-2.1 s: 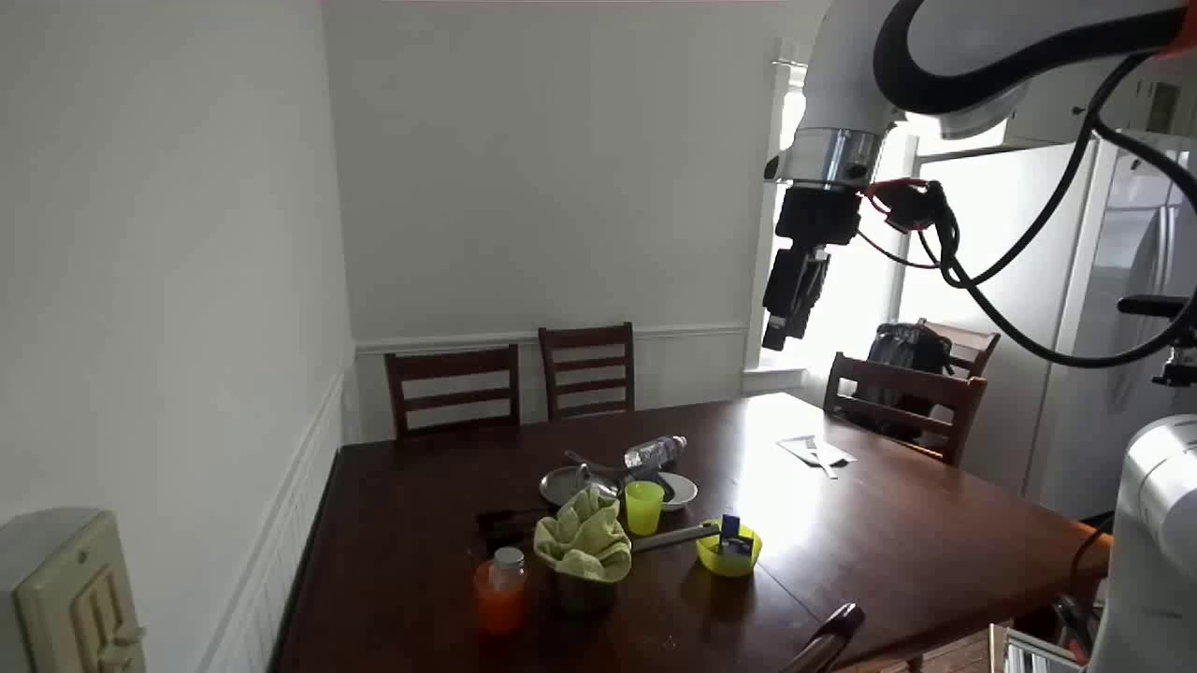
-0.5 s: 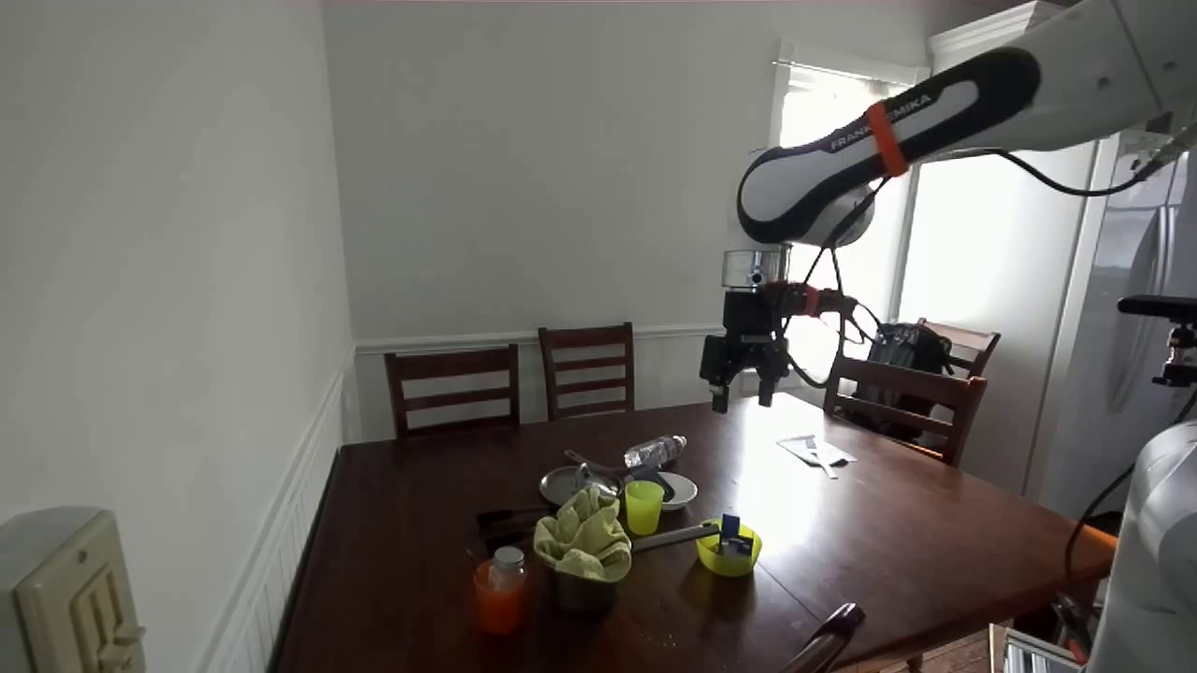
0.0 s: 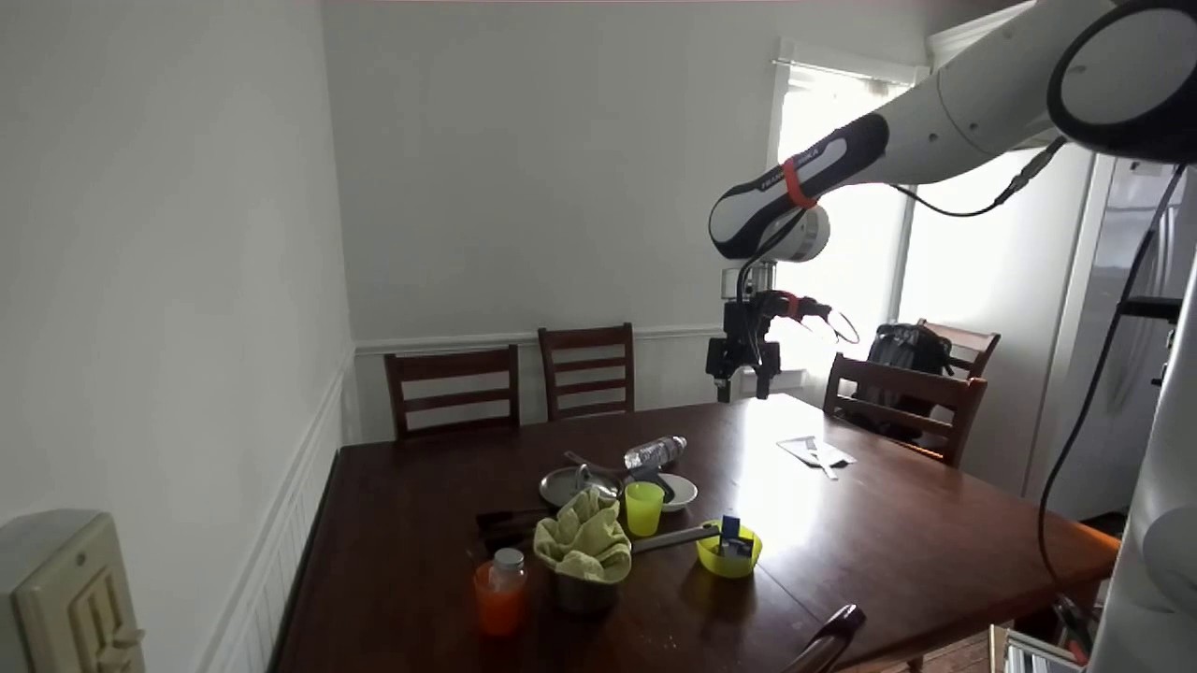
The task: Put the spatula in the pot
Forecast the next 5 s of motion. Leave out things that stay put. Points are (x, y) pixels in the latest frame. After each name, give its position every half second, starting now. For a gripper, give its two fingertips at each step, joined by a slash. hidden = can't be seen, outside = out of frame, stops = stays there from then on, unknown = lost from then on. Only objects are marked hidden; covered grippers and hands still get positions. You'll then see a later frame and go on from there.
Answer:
gripper: (763, 398)/(727, 400) (758, 395)/(724, 395) (744, 387)/(728, 387) (741, 389)/(725, 389) (730, 394)/(709, 395) (680, 418)/(655, 428) (668, 443)/(646, 453) (660, 440)/(637, 451) (647, 462)/(624, 474) (635, 472)/(623, 478) (631, 472)/(626, 474)

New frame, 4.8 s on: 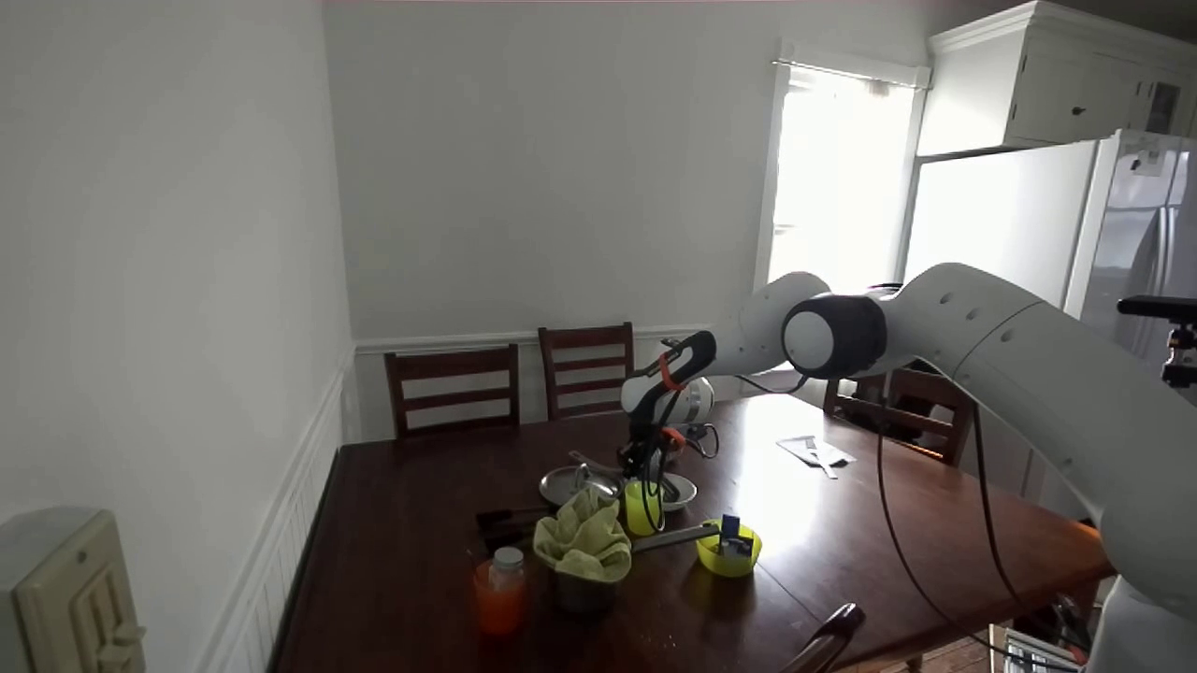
gray slotted spatula: (627, 473) (622, 457) (606, 434) (591, 418) (577, 403) (562, 391) (541, 427) (529, 469) (526, 498) (526, 520) (535, 535)
gripper: (632, 475)/(627, 477) (626, 460)/(622, 462) (616, 435)/(612, 438) (608, 404)/(607, 406) (578, 393)/(579, 395) (578, 403)/(578, 405) (558, 434)/(556, 436) (538, 477)/(536, 478) (536, 508)/(533, 509) (545, 532)/(542, 532) (556, 537)/(550, 535)

